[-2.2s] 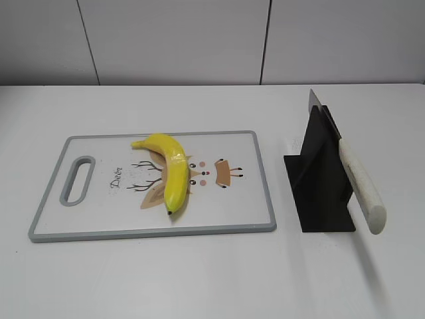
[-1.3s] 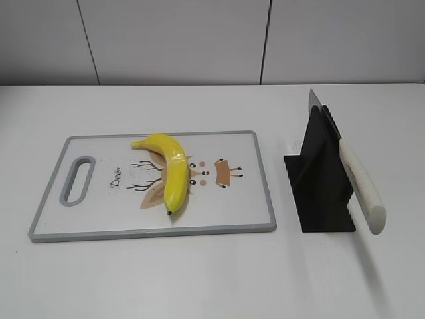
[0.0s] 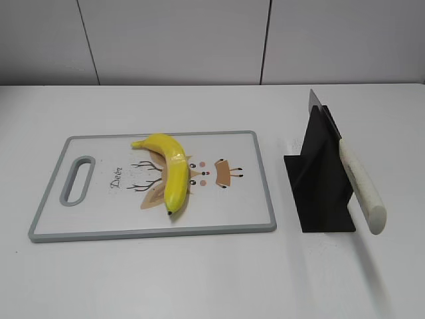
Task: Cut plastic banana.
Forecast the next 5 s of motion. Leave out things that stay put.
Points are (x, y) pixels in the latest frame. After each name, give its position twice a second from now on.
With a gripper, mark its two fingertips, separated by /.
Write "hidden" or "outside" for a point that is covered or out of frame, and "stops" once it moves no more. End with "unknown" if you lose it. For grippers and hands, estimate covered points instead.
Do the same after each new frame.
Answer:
knife with white handle: (347, 159) (347, 159) (347, 159) (347, 159) (347, 159) (347, 159) (347, 159) (347, 161) (347, 156) (350, 108) (351, 41)
robot's right gripper: outside outside outside outside (410, 171)/outside (348, 166)/(394, 162) (332, 193)/(375, 191) (345, 202)/(358, 202) (345, 200)/(358, 201) (356, 150)/(370, 150) (358, 66)/(372, 66)

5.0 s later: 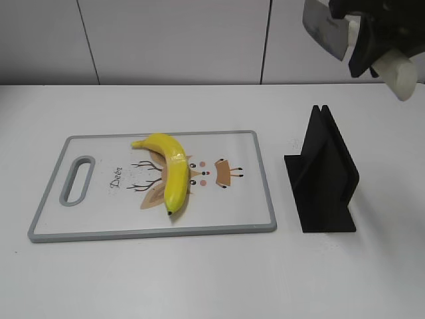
knife with white handle: (353, 43) (330, 27) (290, 24) (224, 51) (191, 84) (187, 90) (192, 116) (197, 142) (197, 124) (196, 88) (194, 52)
robot's left gripper: outside outside outside outside (92, 26)/(94, 66) (139, 79)/(139, 112) (146, 117)/(146, 117) (156, 163)/(156, 164) (151, 143)/(151, 143) (128, 75)/(128, 76) (107, 30)/(125, 62)
robot's right gripper: (356, 69)/(370, 70) (339, 54)/(351, 52) (311, 50)/(319, 45) (264, 67)/(266, 59) (253, 92)/(251, 84) (248, 95)/(246, 88) (244, 114)/(242, 107) (246, 160)/(245, 154) (246, 138)/(245, 131) (245, 78)/(244, 70) (249, 71)/(248, 63)

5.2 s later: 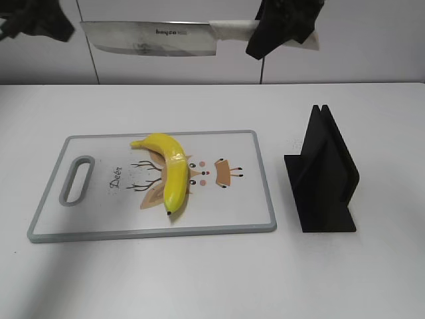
knife with white handle: (194, 37) (249, 18) (313, 30) (348, 77) (353, 110) (349, 120) (349, 130) (350, 138) (352, 146) (350, 158) (347, 165)
robot's left gripper: (46, 14)/(77, 37) outside outside outside outside stops
robot's right gripper: (252, 53)/(253, 45) (279, 38)/(288, 34) (309, 38)/(321, 38) (359, 118)/(372, 118) (355, 127)/(368, 128) (348, 145)/(360, 145) (351, 164)/(364, 164) (349, 154)/(362, 156) (354, 165)/(367, 167) (347, 172)/(375, 174) (344, 157)/(397, 156)

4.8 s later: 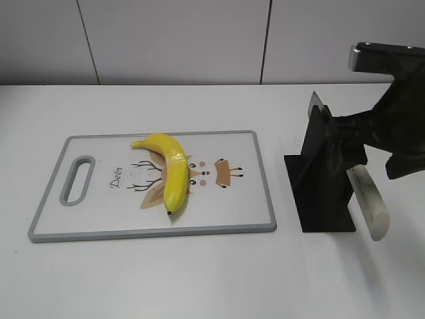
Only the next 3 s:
robot's right gripper: (335, 171)/(387, 173) (378, 180)/outside outside outside stops

